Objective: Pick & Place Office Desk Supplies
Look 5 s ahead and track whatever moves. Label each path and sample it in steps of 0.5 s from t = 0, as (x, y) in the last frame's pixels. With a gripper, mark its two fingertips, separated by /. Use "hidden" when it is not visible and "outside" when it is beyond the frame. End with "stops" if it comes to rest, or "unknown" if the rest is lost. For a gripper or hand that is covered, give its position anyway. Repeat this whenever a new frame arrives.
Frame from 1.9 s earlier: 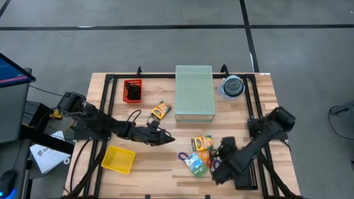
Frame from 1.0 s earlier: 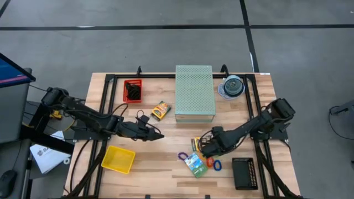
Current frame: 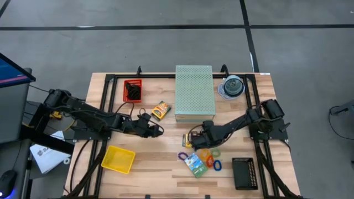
yellow battery pack: (192, 141) (187, 143) (184, 143) (182, 144) (180, 144) stops
robot's left gripper: (159, 133)/(163, 133) (162, 144)/(165, 144) (167, 141)/(171, 141) (171, 140)/(173, 140) (167, 140)/(169, 140) stops
robot's right gripper: (204, 135)/(204, 135) (198, 141)/(198, 141) (197, 141)/(197, 141) (194, 142)/(194, 142) (190, 141)/(190, 141) (188, 139)/(188, 139) (190, 141)/(190, 141) (188, 141)/(188, 141) (187, 142)/(187, 142) (188, 142)/(188, 142) (185, 142)/(185, 142)

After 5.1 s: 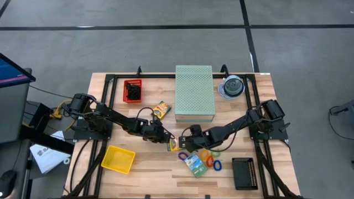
yellow battery pack: (177, 144) (176, 144) (172, 143) (169, 142) (163, 142) (149, 146) (133, 158) (123, 158) (116, 158) stops
robot's left gripper: (165, 140)/(167, 141) (165, 140)/(167, 141) (164, 141)/(166, 141) (165, 141)/(165, 141) (157, 136)/(157, 136) (152, 143)/(152, 143) (132, 154)/(132, 154) (121, 156)/(121, 156) (118, 155)/(118, 155) (120, 153)/(120, 153) (120, 152)/(120, 152)
robot's right gripper: (185, 142)/(185, 142) (188, 142)/(188, 142) (184, 145)/(184, 145) (182, 143)/(182, 143) (189, 140)/(191, 140) (191, 136)/(193, 135) (192, 136)/(192, 136) (193, 139)/(193, 139) stops

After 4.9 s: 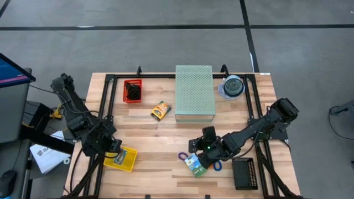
yellow battery pack: (118, 156) (117, 156) (116, 156) (117, 156) (120, 156) (124, 157) stops
robot's left gripper: (120, 152)/(120, 152) (119, 152)/(119, 152) (118, 152)/(118, 152) (118, 152)/(118, 152) (122, 151)/(122, 151) (127, 155)/(127, 155) (128, 154)/(128, 154) (127, 154)/(129, 154) (129, 158)/(129, 159) (140, 151)/(135, 154) (145, 154)/(139, 158)
robot's right gripper: (193, 140)/(194, 140) (194, 141)/(194, 141) (193, 141)/(194, 141) (193, 141)/(194, 141) (193, 141)/(194, 141) (193, 141)/(194, 141) (193, 141)/(194, 141) (193, 141)/(194, 141) (194, 141)/(195, 141) (198, 155)/(198, 155) (193, 152)/(198, 150)

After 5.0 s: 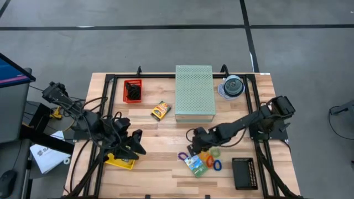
blue and green battery pack: (196, 165) (196, 165) (196, 166) (194, 168) (193, 171) (194, 173) (195, 176) (196, 176) (195, 176) (193, 170) (189, 163)
robot's left gripper: (145, 154)/(139, 158) (148, 149)/(142, 153) (149, 147)/(143, 150) (147, 149)/(142, 153) (147, 148)/(142, 152) (148, 146)/(143, 149) (149, 147)/(144, 151) (149, 147)/(145, 151) (149, 148)/(145, 152) (147, 153)/(142, 157) (152, 161)/(152, 165)
robot's right gripper: (193, 152)/(198, 150) (192, 154)/(196, 152) (193, 157)/(195, 156) (192, 156)/(194, 155) (185, 164)/(187, 162) (186, 164)/(187, 161) (195, 169)/(197, 166) (210, 185)/(212, 183) (195, 196)/(197, 193) (190, 176)/(193, 173) (192, 154)/(195, 152)

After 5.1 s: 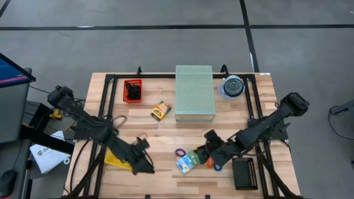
blue and green battery pack: (189, 161) (189, 161) (189, 161) (189, 161) (189, 161) (189, 162) (188, 161) (165, 155) (135, 149) (113, 146) (110, 147)
robot's left gripper: (153, 168)/(154, 172) (183, 164)/(185, 165) (179, 169)/(183, 169) (173, 167)/(178, 168) (178, 164)/(183, 165) (179, 166)/(182, 166) (185, 169)/(185, 169) (168, 163)/(168, 163) (128, 146)/(128, 146) (109, 145)/(109, 145) (103, 144)/(103, 144)
robot's right gripper: (193, 151)/(197, 149) (197, 148)/(199, 145) (200, 149)/(203, 145) (200, 149)/(203, 146) (201, 149)/(203, 146) (202, 150)/(205, 147) (202, 150)/(205, 147) (202, 148)/(205, 145) (200, 144)/(203, 141) (199, 141)/(202, 138) (199, 141)/(202, 138)

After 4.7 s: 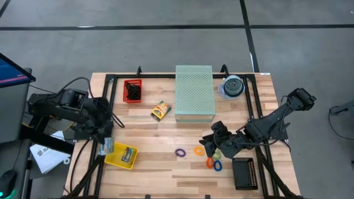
blue and green battery pack: (107, 146) (112, 148) (115, 149) (119, 152) (123, 153) (125, 152) (127, 150) stops
robot's left gripper: (104, 145)/(104, 145) (105, 145)/(105, 145) (111, 148)/(111, 148) (118, 151)/(118, 151) (121, 153)/(121, 153) (124, 149)/(124, 149) (125, 147)/(126, 147) (122, 146)/(128, 148) (135, 135)/(135, 135) (128, 128)/(128, 128) (124, 132)/(124, 132)

